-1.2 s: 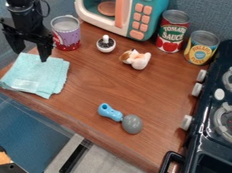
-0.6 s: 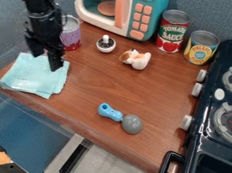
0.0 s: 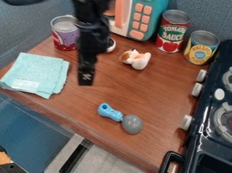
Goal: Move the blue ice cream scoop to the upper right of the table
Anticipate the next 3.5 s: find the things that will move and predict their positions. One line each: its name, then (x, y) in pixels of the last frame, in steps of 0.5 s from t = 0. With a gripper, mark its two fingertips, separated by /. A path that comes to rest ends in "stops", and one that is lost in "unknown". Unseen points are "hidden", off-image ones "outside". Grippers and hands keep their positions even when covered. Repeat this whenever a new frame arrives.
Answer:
blue-handled gray ice cream scoop: (121, 119) (121, 119) (122, 118) (125, 112) (130, 98) (146, 82) (171, 70) (176, 72)
black robot gripper: (86, 85)/(86, 67) (105, 110)/(112, 94) (111, 119)/(117, 105) (114, 116)/(120, 105) (120, 101)/(128, 93) (138, 83)/(149, 79) (163, 69)/(175, 69) (168, 72)/(181, 72)

